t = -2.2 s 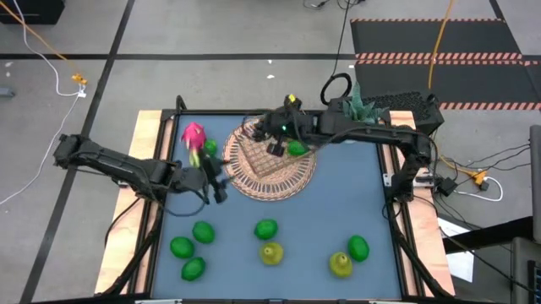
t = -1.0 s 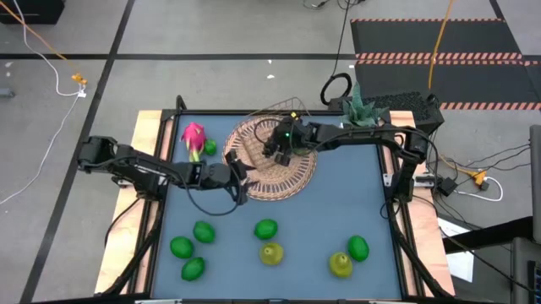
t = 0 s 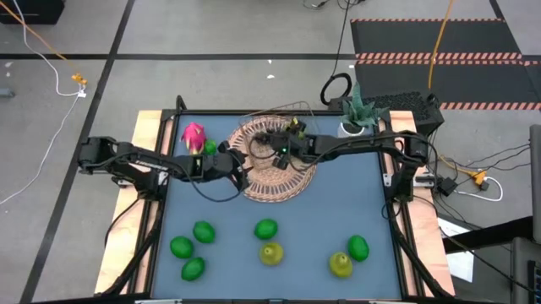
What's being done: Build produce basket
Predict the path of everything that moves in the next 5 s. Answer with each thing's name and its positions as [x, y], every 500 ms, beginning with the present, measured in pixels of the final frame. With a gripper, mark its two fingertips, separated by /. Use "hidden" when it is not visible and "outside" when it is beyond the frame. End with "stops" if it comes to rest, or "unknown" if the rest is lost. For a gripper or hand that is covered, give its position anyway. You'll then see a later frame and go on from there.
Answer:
robot's left gripper: [249, 155]/[254, 166] [246, 152]/[252, 162] [223, 141]/[230, 151] [204, 135]/[212, 145] [198, 135]/[207, 143] [196, 140]/[206, 147] [221, 144]/[228, 154] [233, 141]/[239, 152] stops
robot's right gripper: [275, 144]/[280, 134] [267, 147]/[272, 137] [265, 134]/[270, 123] [247, 124]/[256, 104] [224, 143]/[229, 126] [250, 177]/[252, 160] [279, 216]/[279, 199] [280, 218]/[284, 201] [271, 228]/[276, 211] [267, 235]/[270, 217] [267, 237]/[266, 214]

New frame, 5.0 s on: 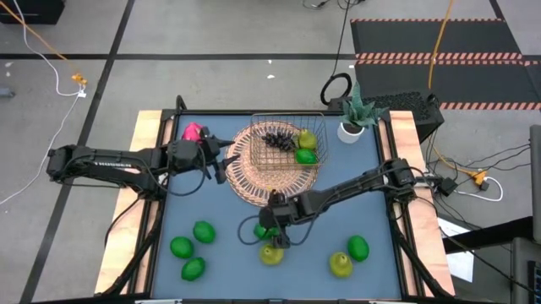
green lime: [265, 229] [263, 226] [263, 226] [263, 227] [263, 226] [263, 225] [263, 225] [263, 225] [264, 225] [262, 217] [265, 182]
robot's right gripper: [267, 237]/[266, 214] [270, 234]/[269, 212] [267, 230]/[267, 214] [264, 235]/[260, 213] [260, 233]/[256, 214] [259, 227]/[258, 219] [260, 226]/[259, 213] [260, 236]/[260, 215] [263, 229]/[263, 214] [261, 224]/[260, 209] [262, 188]/[265, 171]

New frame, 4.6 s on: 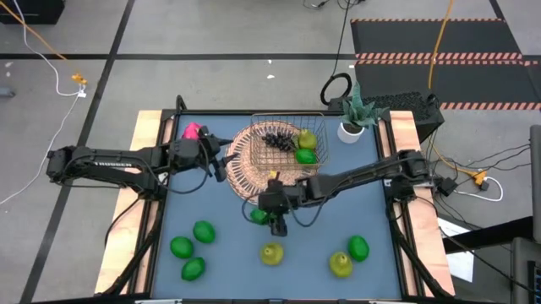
green lime: [261, 215] [267, 172] [278, 133] [289, 145] [288, 153] [285, 159] stops
robot's right gripper: [260, 221]/[260, 206] [264, 173]/[269, 156] [275, 138]/[283, 127] [283, 150]/[292, 139] [282, 149]/[291, 137] [276, 145]/[285, 130] [276, 169]/[281, 150] [279, 218]/[277, 197] [277, 245]/[271, 225] [270, 255]/[262, 243] [264, 252]/[263, 250]

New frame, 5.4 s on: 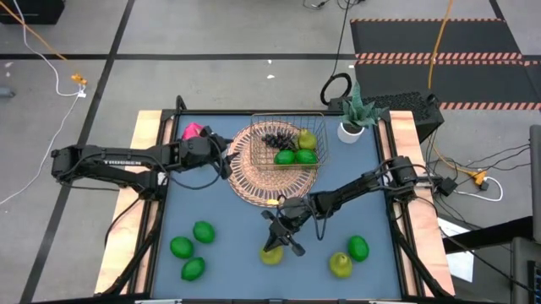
yellow-green pear: [271, 253] [271, 252] [272, 247] [271, 201] [270, 155] [270, 131] [266, 148] [266, 154] stops
robot's right gripper: [264, 251]/[264, 251] [264, 249]/[264, 249] [268, 244]/[268, 244] [264, 199]/[264, 199] [270, 139]/[270, 139] [266, 115]/[266, 115] [257, 140]/[257, 140] [255, 144]/[256, 144] [260, 149]/[261, 146] [260, 148]/[263, 140] [268, 136]/[272, 125]

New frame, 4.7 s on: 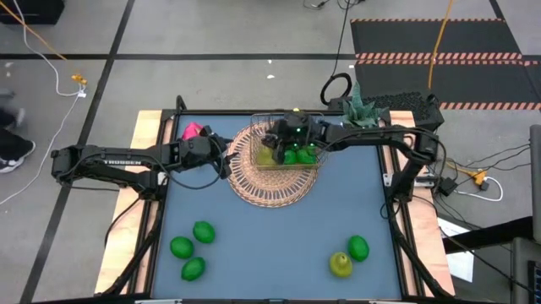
green lime: [358, 248] [358, 248] [358, 248] [358, 248] [358, 248] [358, 248] [358, 248] [358, 248] [358, 249] [357, 252] [349, 263]
yellow-green pear: [341, 264] [341, 264] [341, 264] [341, 264] [341, 264] [341, 264] [341, 264] [341, 264] [341, 264] [340, 266] [331, 277]
robot's right gripper: [261, 142]/[264, 132] [278, 141]/[281, 131] [299, 169]/[303, 159] [327, 193]/[334, 184] [354, 211]/[363, 204] [366, 217]/[376, 211] [367, 231]/[378, 225] [365, 228]/[376, 224] [353, 238]/[362, 232] [357, 253]/[365, 247] [350, 251]/[359, 248]

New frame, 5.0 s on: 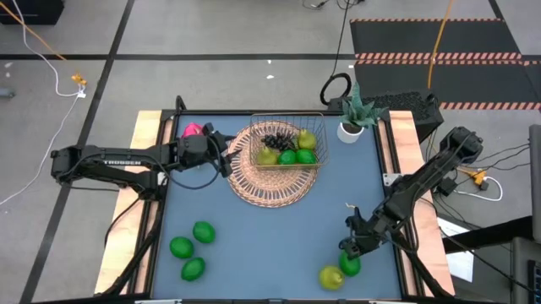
green lime: [349, 263] [362, 254] [365, 267] [372, 277] [362, 271] [361, 270] [362, 271] hidden hidden hidden hidden
robot's left gripper: [237, 137]/[242, 149] [237, 137]/[242, 149] [236, 131]/[242, 143] [237, 130]/[243, 142] stops
robot's right gripper: [350, 251]/[359, 248] [336, 229]/[344, 225] [320, 190]/[326, 182] [319, 204]/[323, 195] [343, 237]/[353, 226] [365, 267]/[378, 256] [363, 281]/[382, 267] [358, 277]/[377, 266] [354, 271]/[372, 261] [360, 265]/[378, 253] [353, 241]/[367, 222]

